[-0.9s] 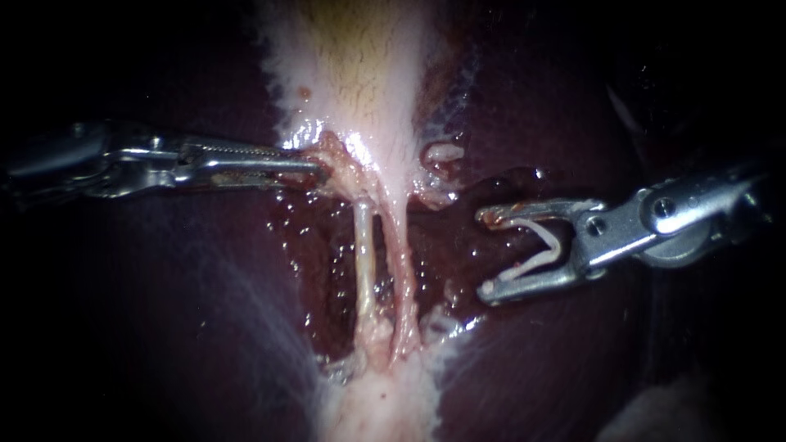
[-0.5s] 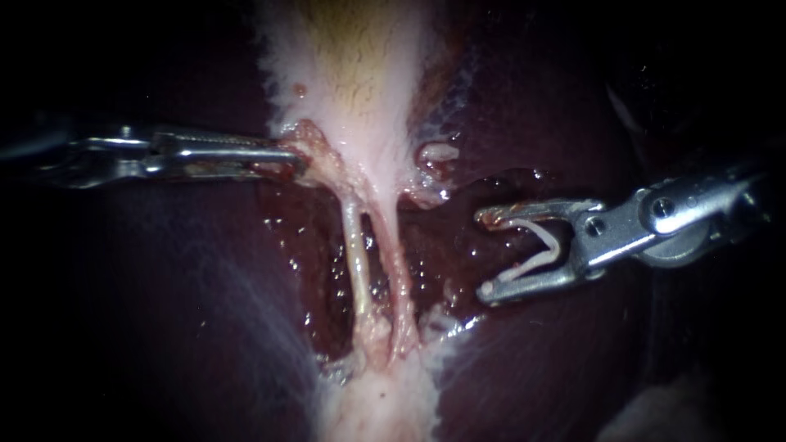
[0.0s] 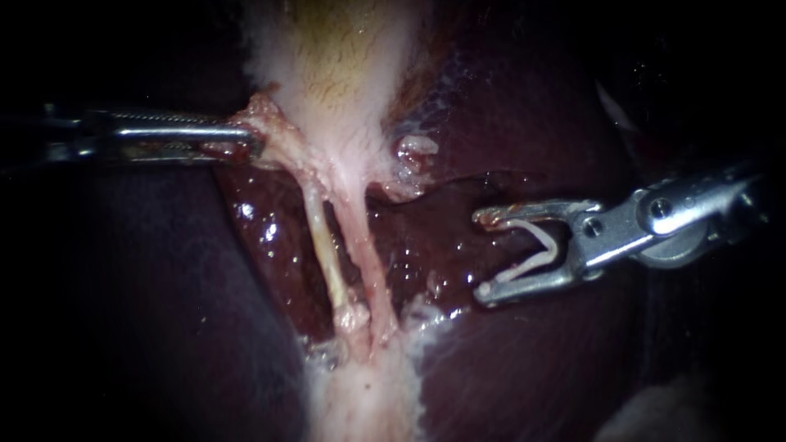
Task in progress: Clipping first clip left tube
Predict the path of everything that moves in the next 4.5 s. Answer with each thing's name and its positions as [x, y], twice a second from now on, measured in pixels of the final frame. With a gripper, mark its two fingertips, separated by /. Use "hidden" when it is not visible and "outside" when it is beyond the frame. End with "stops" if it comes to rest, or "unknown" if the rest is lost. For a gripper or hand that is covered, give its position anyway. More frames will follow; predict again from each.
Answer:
white surgical clip: [526, 255] [459, 289] [402, 289] [382, 283] [364, 304] [348, 319] [339, 346] [334, 382] [326, 364] [319, 347]
pale yellowish tube: [325, 252] [329, 250] [331, 253] [330, 251] [331, 256] [328, 262] [324, 276] [319, 296] [321, 288] [322, 281]
left gripper: [260, 139]/[252, 158] [267, 144]/[259, 165] [272, 147]/[263, 167] [273, 149]/[264, 168] [276, 151]/[267, 169] [276, 151]/[267, 169] [275, 151]/[266, 169] stops
right gripper: [474, 216]/[476, 296] [405, 252]/[407, 331] [357, 259]/[355, 333] [344, 255]/[339, 325] [319, 280]/[321, 347] [303, 292]/[306, 361] [291, 316]/[299, 388] [278, 352]/[296, 427] [275, 346]/[287, 398] [272, 340]/[279, 368]

